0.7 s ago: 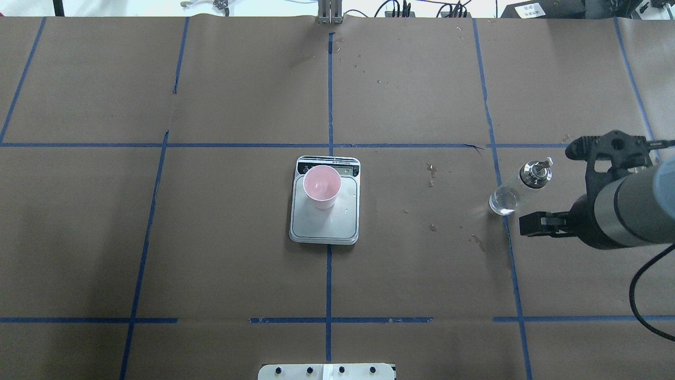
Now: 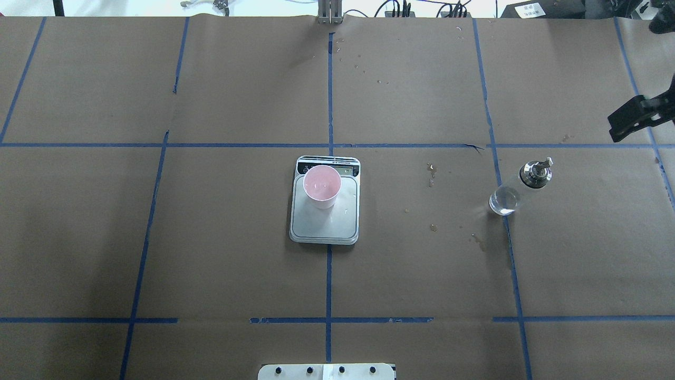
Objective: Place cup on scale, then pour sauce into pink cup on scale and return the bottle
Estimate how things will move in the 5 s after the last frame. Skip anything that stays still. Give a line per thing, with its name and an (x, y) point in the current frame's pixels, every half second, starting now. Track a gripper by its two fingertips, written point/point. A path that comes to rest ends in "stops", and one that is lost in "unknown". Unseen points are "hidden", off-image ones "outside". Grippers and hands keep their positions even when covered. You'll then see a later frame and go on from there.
robot's right gripper: (616, 138)/(674, 126) outside outside outside outside outside outside outside outside outside outside

